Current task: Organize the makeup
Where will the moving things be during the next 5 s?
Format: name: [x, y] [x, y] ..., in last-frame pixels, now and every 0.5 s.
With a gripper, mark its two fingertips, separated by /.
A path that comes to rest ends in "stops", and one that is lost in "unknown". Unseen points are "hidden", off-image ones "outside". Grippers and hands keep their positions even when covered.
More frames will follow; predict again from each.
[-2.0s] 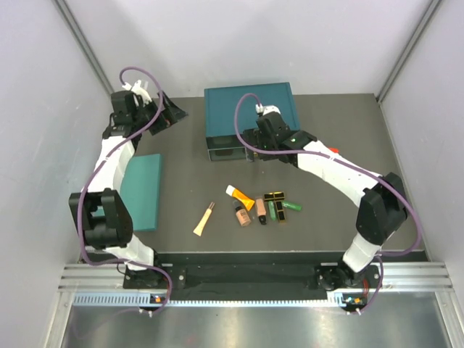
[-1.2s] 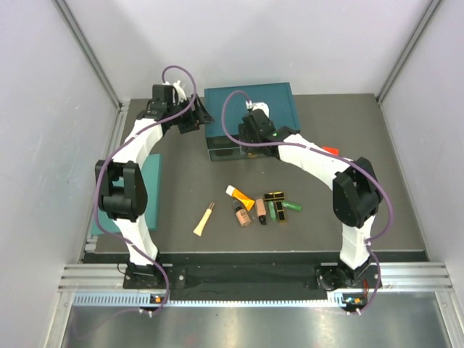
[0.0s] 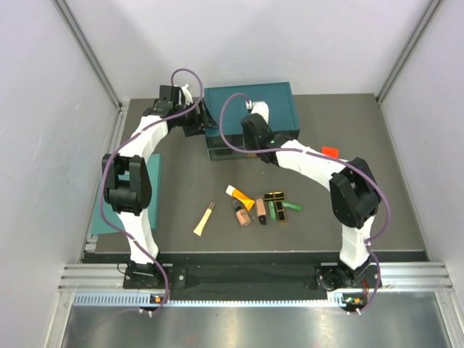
clear drawer with gold knob: [252, 125] [252, 139] [253, 145] stops
peach foundation tube with black cap: [261, 211] [261, 211] [261, 211] [261, 211] [261, 211] [261, 211] [261, 211] [262, 213] [257, 204] [241, 175] [229, 154]
robot's left gripper: [205, 132]/[218, 126] [205, 132]/[219, 126] [205, 133]/[219, 126] [198, 136]/[214, 129] [194, 137]/[212, 132] stops
robot's right gripper: [249, 142]/[257, 142] [251, 158]/[259, 157] [249, 166]/[260, 163] [244, 181]/[264, 174] [254, 201]/[265, 195] [255, 211]/[263, 206] [256, 213]/[267, 206] [259, 215]/[265, 211] [253, 204]/[259, 199] [231, 143]/[237, 137] [226, 146]/[231, 142]

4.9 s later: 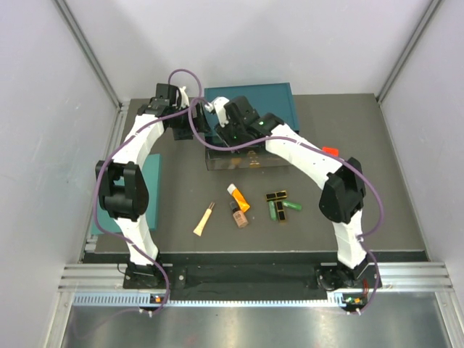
beige foundation bottle with dark cap: [239, 215] [239, 215] [239, 215] [239, 215] [239, 215] [233, 219] [234, 220] [235, 212] hidden hidden [245, 147]
robot's right gripper: [227, 145]/[232, 140] [221, 149]/[233, 138] [221, 145]/[236, 133] [230, 207]/[241, 196] [237, 222]/[246, 213] [235, 222]/[239, 218] [233, 228]/[240, 222] [240, 225]/[245, 219] [225, 156]/[231, 149] [236, 149]/[241, 143] [235, 151]/[246, 139]

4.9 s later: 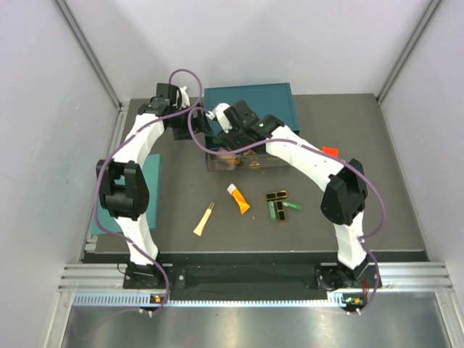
orange tube with white cap: [239, 198] [239, 198] [239, 198] [238, 198] [235, 197] [236, 194] [233, 176] [246, 184] [254, 194] [249, 197] [246, 199]
robot's right gripper: [236, 150]/[245, 140] [235, 149]/[248, 137] [230, 190]/[238, 180] [233, 210]/[241, 200] [239, 208]/[240, 205] [239, 204]/[240, 203] [236, 187]/[237, 186] [239, 152]/[239, 152] [238, 188]/[245, 177] [246, 206]/[252, 196] [248, 203]/[250, 201]

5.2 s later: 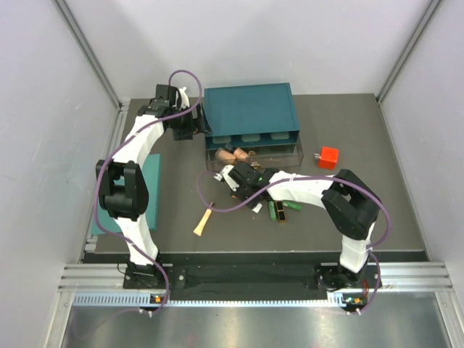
orange tube with white cap: [246, 200] [227, 167] hidden hidden hidden hidden [260, 149] stops
robot's left gripper: [193, 138]/[212, 133] [193, 138]/[212, 133] [193, 138]/[212, 133] [193, 138]/[212, 133] [193, 138]/[211, 133] [183, 129]/[204, 126] [179, 183]/[200, 181] [195, 203]/[215, 203] [190, 199]/[212, 201] [188, 194]/[208, 196] [199, 211]/[216, 216]
robot's right gripper: [249, 202]/[249, 201] [232, 168]/[232, 168] [247, 147]/[247, 146] [256, 149]/[264, 136] [233, 156]/[245, 138] [225, 166]/[238, 150] [242, 141]/[260, 131] [255, 118]/[275, 112] [258, 116]/[278, 111] [257, 118]/[277, 112] [257, 127]/[277, 122]

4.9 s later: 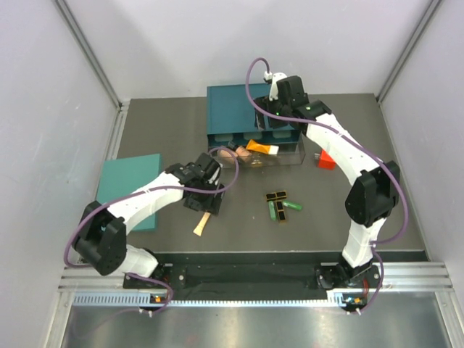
clear drawer with gold knob: [255, 145] [255, 145] [255, 145] [255, 145] [255, 145] [255, 145] [255, 145] [255, 145] [255, 145] [255, 145] [255, 136]
peach foundation tube with black cap: [231, 156] [231, 156] [231, 156] [231, 156] [231, 156] [231, 156] [231, 156] hidden [231, 156] [231, 156] [229, 145]
slim cream tube: [204, 220] [205, 220] [207, 218] [207, 208] [223, 168] hidden hidden [233, 160] [233, 160] [233, 159] [233, 148]
robot's left gripper: [199, 210]/[216, 214] [199, 216]/[213, 220] [207, 222]/[207, 222] [210, 213]/[210, 213] [230, 163]/[230, 163] [232, 137]/[232, 137] [233, 139]/[233, 139] [225, 128]/[242, 147] [193, 102]/[218, 104] [199, 125]/[221, 122] [201, 126]/[222, 123]
robot's right gripper: [257, 125]/[277, 120] [259, 128]/[279, 124] [261, 127]/[281, 122] [261, 124]/[280, 119] [261, 122]/[281, 118] [282, 114]/[302, 115] [285, 125]/[303, 127] [271, 145]/[292, 141] [253, 175]/[273, 168] [245, 176]/[264, 169] [240, 158]/[260, 151]

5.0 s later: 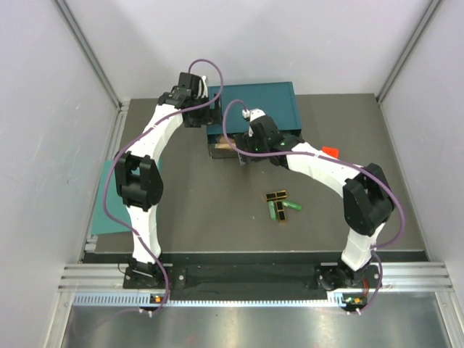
clear drawer with gold knob: [254, 135] [254, 124] stops
clear drawer with gold knob: [254, 136] [254, 136] [254, 136] [254, 136] [254, 136] [254, 136] [254, 136] [254, 138] [255, 148] [255, 157] [255, 159]
slim cream tube: [233, 146] [233, 137] stops
robot's right gripper: [240, 157]/[260, 150] [239, 146]/[259, 141] [247, 159]/[267, 154] [246, 162]/[266, 158] [243, 157]/[263, 154] [243, 152]/[259, 150] [253, 152]/[256, 151] [251, 153]/[258, 152] [252, 162]/[259, 161] [253, 175]/[260, 173] [249, 178]/[268, 173]

